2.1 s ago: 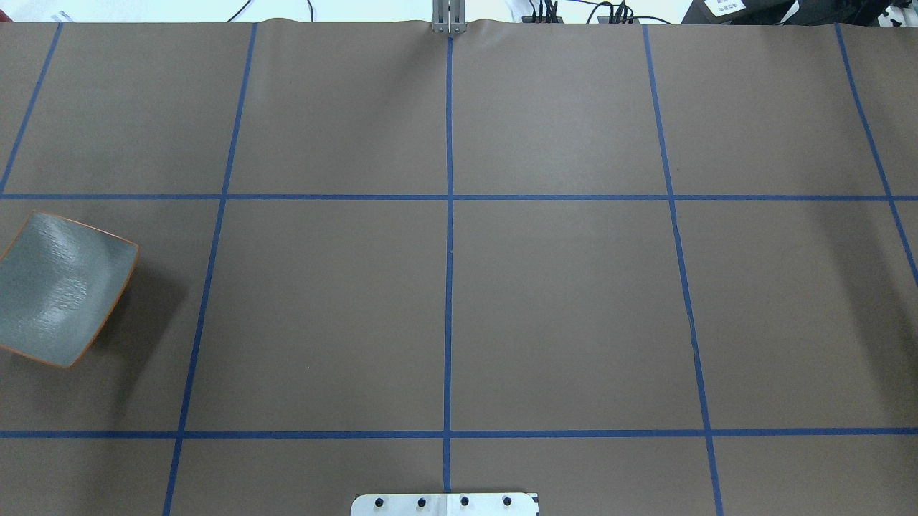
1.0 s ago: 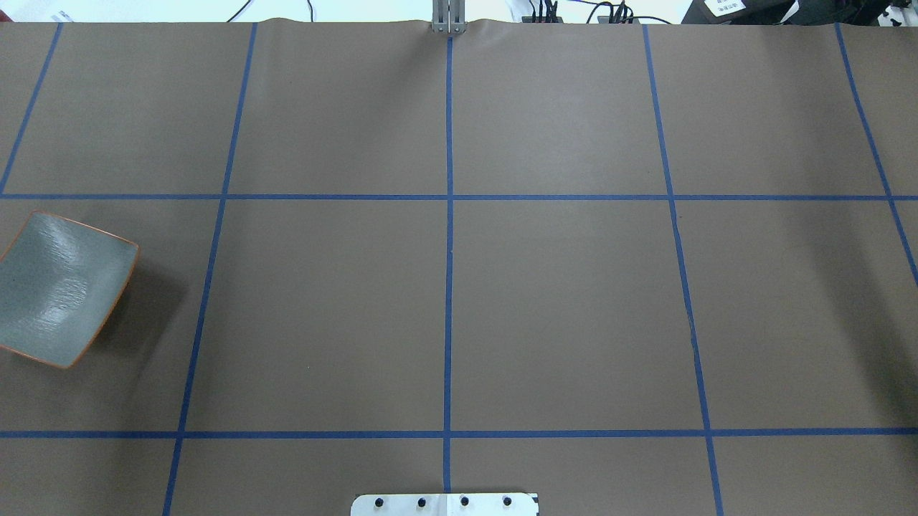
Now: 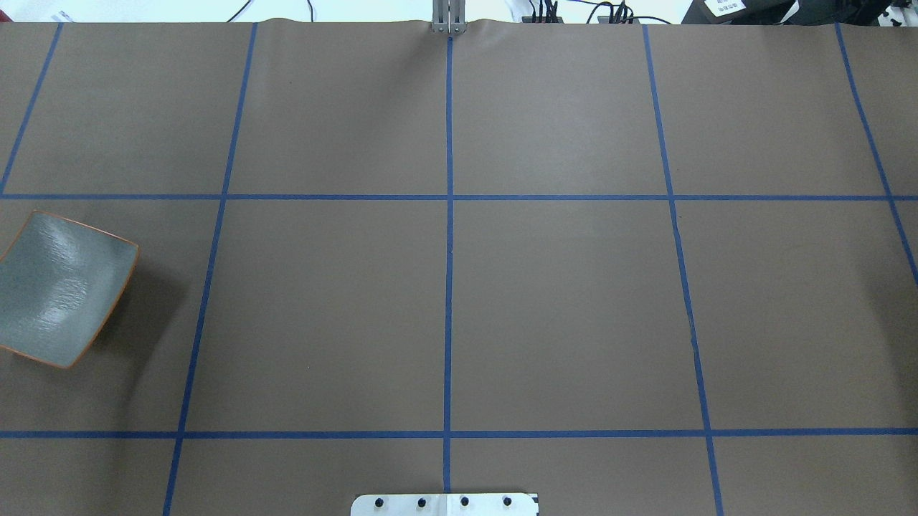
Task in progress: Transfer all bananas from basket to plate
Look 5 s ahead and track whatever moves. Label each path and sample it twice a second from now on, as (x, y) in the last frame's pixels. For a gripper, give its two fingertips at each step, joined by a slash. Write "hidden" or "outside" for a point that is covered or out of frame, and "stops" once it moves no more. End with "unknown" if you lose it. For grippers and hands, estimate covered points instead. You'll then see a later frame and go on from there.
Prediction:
greenish-yellow banana: hidden hidden hidden hidden hidden hidden hidden (839, 121) (698, 134) (541, 162) (437, 173)
robot's left gripper: outside outside outside outside outside outside outside outside outside outside (69, 114)/(93, 119)
robot's right gripper: outside outside outside outside outside outside outside (854, 126)/(875, 118) (676, 120)/(699, 122) (515, 147)/(540, 156) (430, 152)/(455, 167)

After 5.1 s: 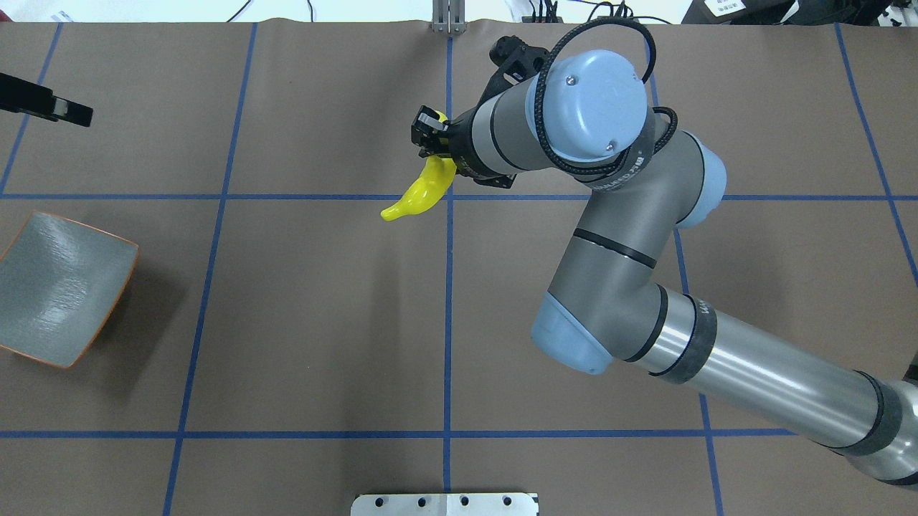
greenish-yellow banana: (427, 173) (382, 182) (352, 192) (334, 197) (323, 203) (315, 209) (310, 216) (307, 224) (304, 232) stops
robot's left gripper: (84, 121)/(107, 124) (162, 152)/(184, 149) (211, 172)/(233, 172) (238, 190)/(261, 194) (267, 220)/(287, 230) (277, 235)/(295, 248) (284, 244)/(300, 259) (294, 252)/(306, 264) (298, 255)/(310, 268) (305, 261)/(312, 269) (303, 261)/(310, 268)
robot's right gripper: (424, 153)/(448, 168) (383, 159)/(408, 176) (357, 169)/(383, 186) (341, 172)/(367, 190) (330, 181)/(356, 199) (321, 188)/(348, 205) (313, 194)/(341, 211) (310, 202)/(338, 219) (307, 210)/(336, 227) (304, 210)/(332, 226) (289, 193)/(343, 217)

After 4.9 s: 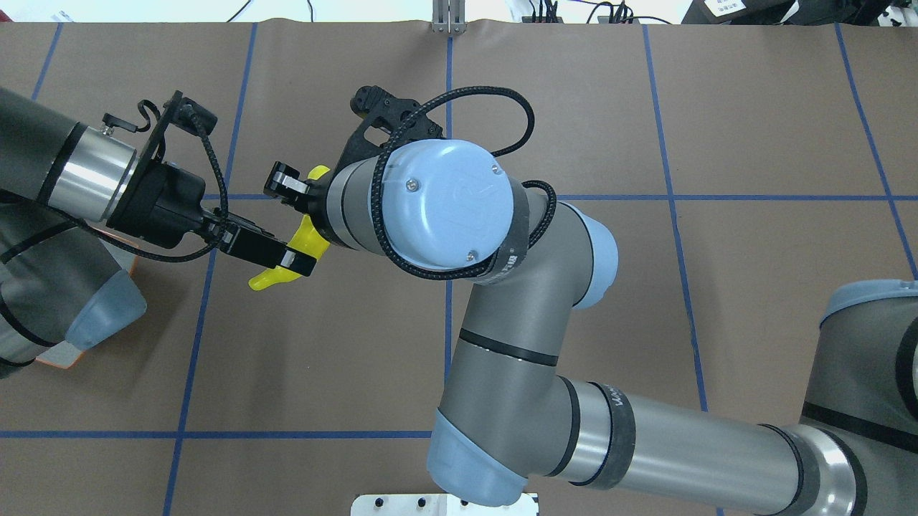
greenish-yellow banana: (301, 235) (277, 239) (181, 250) (81, 267) (19, 273) (19, 269) (78, 279) (80, 287) stops
robot's left gripper: (304, 262)/(311, 269) (276, 266)/(283, 272) (183, 273)/(190, 278) (78, 302)/(84, 308) (31, 309)/(40, 317) (34, 298)/(44, 306) (28, 271)/(53, 289) (18, 226)/(40, 241) (19, 214)/(40, 230) (23, 208)/(44, 225) (22, 205)/(43, 222)
robot's right gripper: (291, 198)/(339, 220) (356, 160)/(422, 187) (503, 160)/(560, 172) (633, 176)/(689, 174) (763, 175)/(816, 160) (883, 192)/outside outside outside outside outside outside

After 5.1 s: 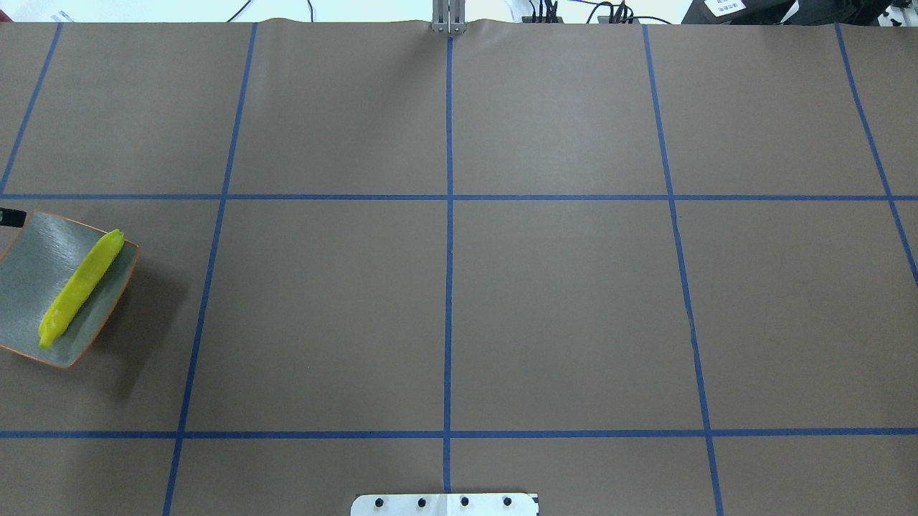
robot's left gripper: (22, 205)/(43, 222) (23, 203)/(44, 220) (23, 202)/(44, 219) (23, 202)/(44, 220) (23, 203)/(44, 220) (22, 203)/(43, 221) (22, 203)/(42, 221) (22, 204)/(42, 221) (22, 204)/(43, 221) (28, 199)/(49, 213) (74, 143)/(97, 141)

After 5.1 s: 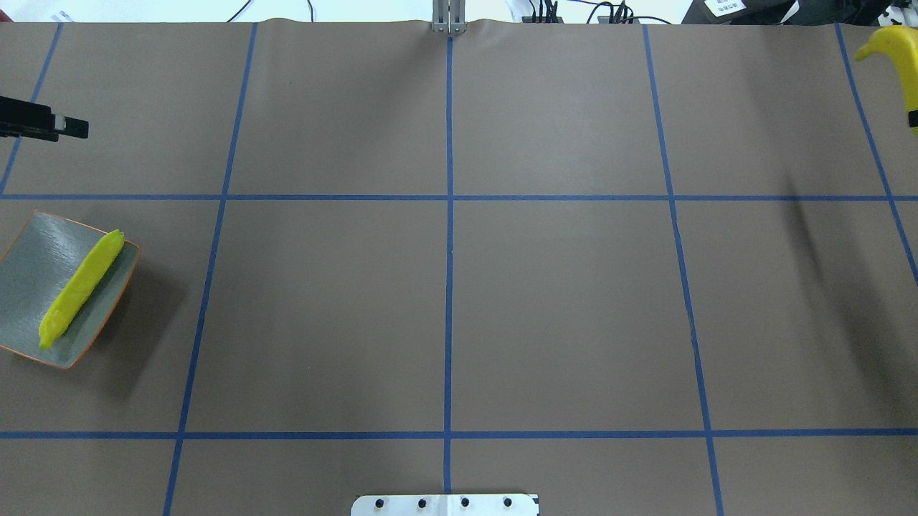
curved yellow banana: (907, 72) (718, 55) (566, 64) (482, 93) (413, 126) (390, 140) (384, 144) (385, 146) (365, 157) (262, 206) (140, 238)
robot's left gripper: (82, 135)/(105, 131) (171, 104)/(195, 82) (315, 103)/(337, 51) (345, 111)/(363, 48) (364, 129)/(383, 66) (376, 144)/(396, 83) (392, 146)/(408, 101) (401, 140)/(409, 120) (379, 151)/(386, 132) (283, 205)/(291, 193) (146, 252)/(157, 249)
robot's right gripper: (902, 118)/outside (708, 96)/(725, 92) (550, 106)/(570, 103) (459, 152)/(481, 147) (400, 182)/(424, 177) (381, 195)/(405, 189) (370, 194)/(394, 188) (358, 184)/(395, 181) (397, 146)/(455, 149) (517, 105)/(570, 108) (638, 95)/(688, 90)

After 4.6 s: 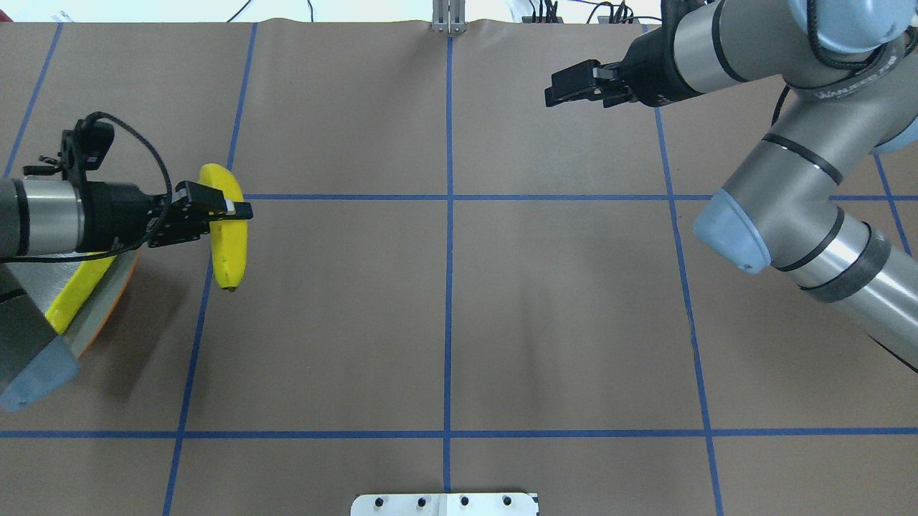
curved yellow banana: (225, 224) (103, 245) (20, 259) (23, 268) (50, 280) stops
robot's left gripper: (241, 225)/(250, 216) (111, 257)/(123, 256) (47, 266)/(61, 271) (37, 266)/(60, 277) (29, 249)/(64, 267) (24, 224)/(55, 240) (29, 217)/(60, 233) (30, 214)/(62, 231) stops
robot's right gripper: (551, 99)/(604, 100) (682, 99)/(732, 90) (807, 132)/(854, 111) (866, 148)/(910, 125) (891, 157)/outside outside outside outside outside outside outside

